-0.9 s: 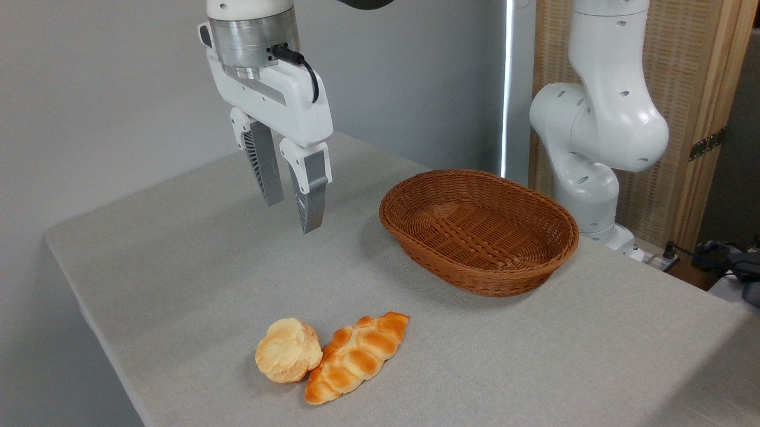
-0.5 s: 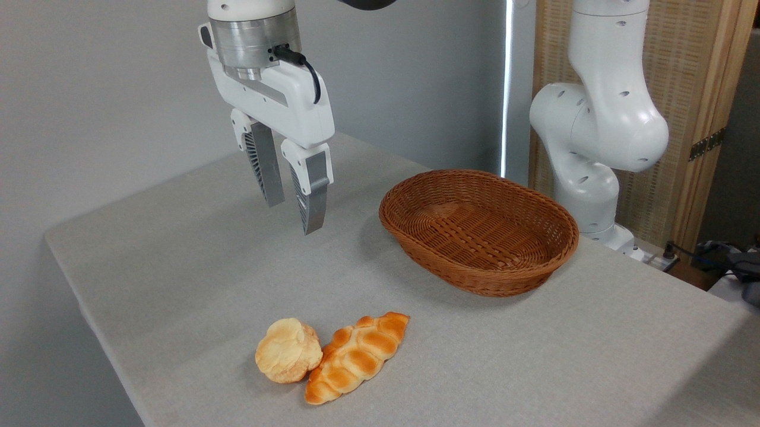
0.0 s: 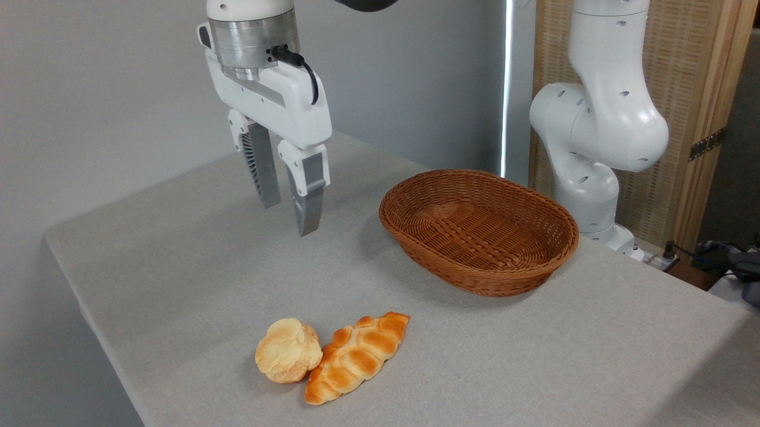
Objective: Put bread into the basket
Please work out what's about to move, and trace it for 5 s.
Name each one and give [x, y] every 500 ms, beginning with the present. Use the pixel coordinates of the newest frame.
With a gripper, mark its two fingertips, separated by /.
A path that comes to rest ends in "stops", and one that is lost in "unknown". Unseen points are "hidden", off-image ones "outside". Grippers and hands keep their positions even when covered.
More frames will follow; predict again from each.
round pale bread roll: [289, 350] [289, 350] [289, 350] [289, 350] [286, 353] [284, 354] [284, 353] [283, 352] [282, 330] [307, 264] [352, 217]
robot gripper: [272, 205]/[309, 232] [265, 249]/[292, 284] [275, 295]/[292, 331] [283, 311]/[297, 347] [277, 327]/[290, 361] [275, 335]/[285, 365] [275, 337]/[283, 361] [275, 338]/[282, 358] [275, 316]/[282, 334] [299, 251]/[307, 268] [344, 204]/[351, 219]

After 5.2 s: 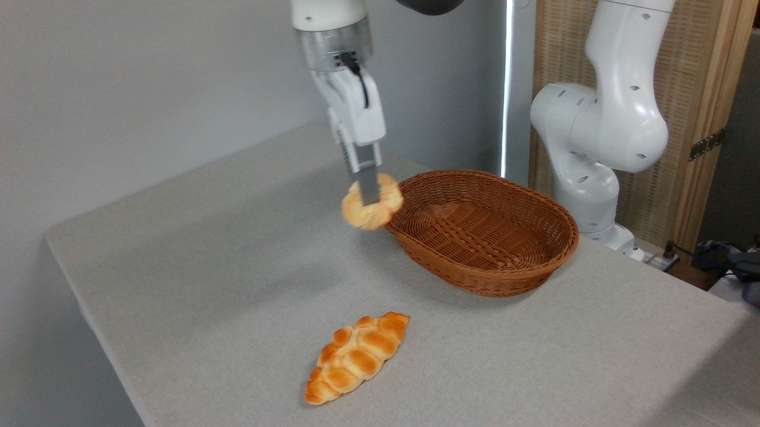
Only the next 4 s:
round pale bread roll: [372, 200] [426, 176] [439, 184] [452, 193] [462, 200] stops
robot gripper: [363, 189]/[370, 203] [418, 166]/[424, 178] [410, 164]/[418, 181] [402, 162]/[412, 184] [384, 162]/[398, 188] [327, 171]/[353, 198] [271, 180]/[308, 208] [272, 184]/[306, 210] [280, 191]/[316, 217]

